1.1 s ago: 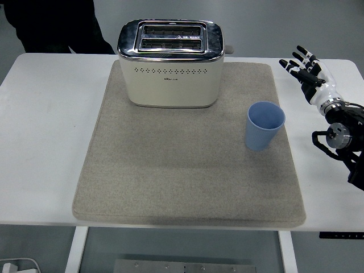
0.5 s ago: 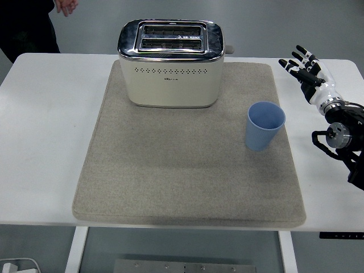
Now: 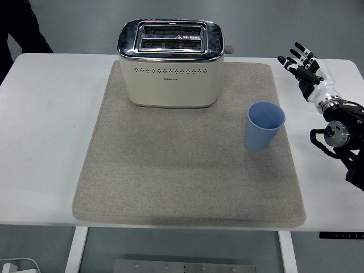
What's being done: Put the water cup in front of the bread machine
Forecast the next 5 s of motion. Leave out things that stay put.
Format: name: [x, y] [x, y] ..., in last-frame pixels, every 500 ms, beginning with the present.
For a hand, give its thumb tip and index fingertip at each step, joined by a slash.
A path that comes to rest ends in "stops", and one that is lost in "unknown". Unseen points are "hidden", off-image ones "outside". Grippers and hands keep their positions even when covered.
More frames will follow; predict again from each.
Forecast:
blue plastic cup: [264, 125] [264, 125] [264, 125] [264, 125] [264, 125] [264, 125] [264, 125] [263, 124] [261, 123] [259, 122] [246, 116]
black and white robot hand: [289, 69]/[295, 43] [296, 62]/[306, 33] [286, 61]/[291, 24] [287, 89]/[298, 52] [280, 127]/[286, 87] [272, 137]/[279, 98] [260, 136]/[267, 97] [256, 136]/[263, 97] [254, 139]/[260, 100] [251, 138]/[260, 103] [239, 132]/[247, 97]

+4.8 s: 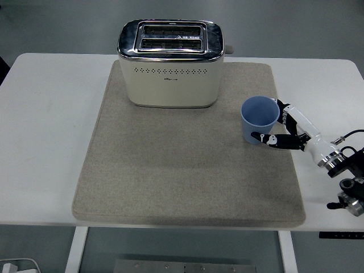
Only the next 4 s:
blue plastic cup: [259, 119] [229, 113] [194, 111] [176, 113] stops
black and white robot hand: [251, 134]/[259, 100] [222, 129]/[230, 93] [188, 126]/[195, 91] [171, 127]/[177, 92] [168, 129]/[173, 93] [178, 128]/[180, 88] [215, 122]/[217, 85] [256, 98]/[264, 64] [270, 70]/[285, 40]

